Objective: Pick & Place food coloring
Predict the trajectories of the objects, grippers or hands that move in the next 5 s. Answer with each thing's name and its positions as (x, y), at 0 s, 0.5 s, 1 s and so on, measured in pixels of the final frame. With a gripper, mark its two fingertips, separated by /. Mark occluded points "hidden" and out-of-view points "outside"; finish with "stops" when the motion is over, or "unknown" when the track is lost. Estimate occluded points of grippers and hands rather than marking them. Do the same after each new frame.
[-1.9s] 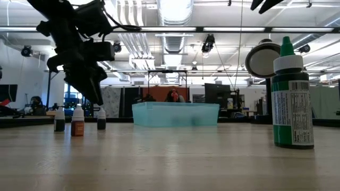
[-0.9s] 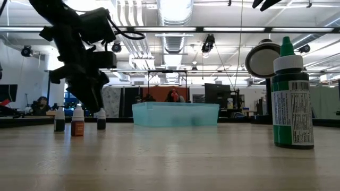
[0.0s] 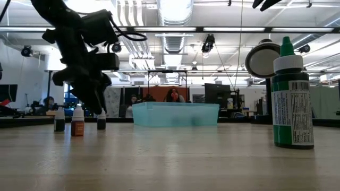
small dark dropper bottle: (101, 119) (101, 119) (101, 119) (105, 115) (144, 76) (165, 107) hidden hidden hidden hidden hidden
robot's left gripper: (105, 114)/(103, 115) (109, 114)/(107, 115) (106, 116)/(104, 116) (108, 112)/(108, 112) (145, 74)/(145, 74) (163, 101)/(164, 101) (164, 110)/(164, 110) (162, 114)/(163, 114) (161, 113)/(162, 113) (152, 90)/(151, 89) (104, 88)/(100, 86)

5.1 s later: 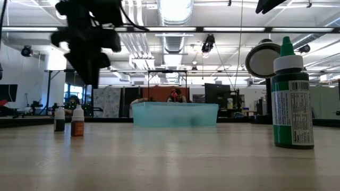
small dark dropper bottle: (59, 120) (59, 120) (59, 120) (59, 120) (59, 120) (60, 119) (80, 109) (118, 90) (160, 92) (159, 112) hidden
robot's left gripper: (96, 88)/(91, 86) (68, 99)/(61, 98) (69, 107)/(61, 106) (65, 115)/(57, 114) (67, 116)/(60, 116) (65, 118)/(60, 118) (68, 115)/(66, 115) (123, 72)/(123, 72) (159, 87)/(159, 87) (160, 111)/(160, 111) (157, 114)/(158, 114)

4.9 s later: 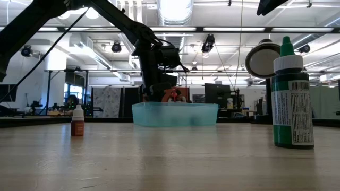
small orange dropper bottle: (78, 121) (78, 121) (78, 121) (78, 121) (78, 121) (78, 121) (78, 121) (78, 121) (92, 112) (141, 83) (149, 102)
robot's left gripper: (157, 114)/(158, 114) (159, 106)/(161, 107) (143, 77)/(141, 76) (102, 79)/(93, 77) (88, 96)/(78, 96) (84, 110)/(73, 111) (85, 114)/(75, 114) (84, 116)/(81, 116) (96, 108)/(94, 109) (145, 72)/(145, 72) (147, 101)/(148, 101)

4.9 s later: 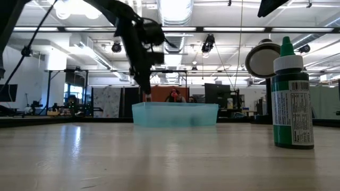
small orange dropper bottle: (149, 99) (148, 116) hidden hidden hidden hidden hidden hidden hidden hidden hidden
robot's left gripper: (148, 93)/(149, 93) (149, 110)/(149, 110) (148, 113)/(149, 114) (148, 98)/(148, 99) (125, 66)/(121, 65) (58, 50)/(41, 47) (38, 45)/(19, 39) outside outside outside outside
robot's right gripper: (258, 17)/(261, 16) (258, 17)/(261, 16) (258, 16)/(261, 16) (258, 16)/(261, 16) (259, 19)/(262, 18) (259, 22)/(262, 21) (259, 22)/(262, 21) (259, 23)/(262, 22) (259, 27)/(262, 26) stops

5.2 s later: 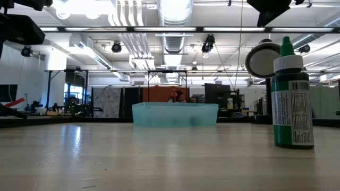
large red-capped food coloring bottle: hidden hidden (99, 74) (143, 77) (151, 102) (154, 108) (155, 109) (155, 108) stops
robot's left gripper: outside outside (96, 65)/(97, 64) (147, 63)/(150, 61) (151, 88)/(152, 88) (151, 99)/(152, 98) (152, 102)/(153, 101) (154, 101)/(156, 100) (153, 74)/(156, 72) (145, 46)/(148, 39) (133, 37)/(134, 24)
robot's right gripper: (258, 27)/(261, 26) (258, 27)/(261, 26) (258, 27)/(261, 26) (258, 27)/(261, 27) (258, 28)/(261, 27) (260, 31)/(263, 30) (260, 32)/(264, 32) (260, 32)/(264, 31) (261, 35)/(265, 34) (277, 31)/(279, 32) (294, 33)/(296, 34)

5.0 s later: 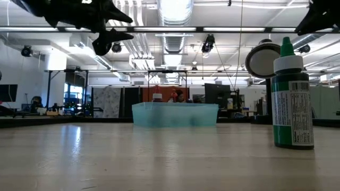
robot's left gripper: (133, 37)/(134, 24) (127, 44)/(127, 30) (119, 59)/(118, 45) (107, 63)/(103, 47) (118, 23)/(113, 6) outside (75, 18)/(69, 3) outside (9, 60)/outside outside outside
robot's right gripper: (294, 33)/(296, 34) (285, 27)/(286, 30) (281, 44)/(282, 47) (268, 47)/(268, 50) (264, 28)/(263, 32) (265, 12)/(265, 16) (248, 24)/(249, 28) (243, 25)/(244, 28) (245, 32)/(245, 34) stops

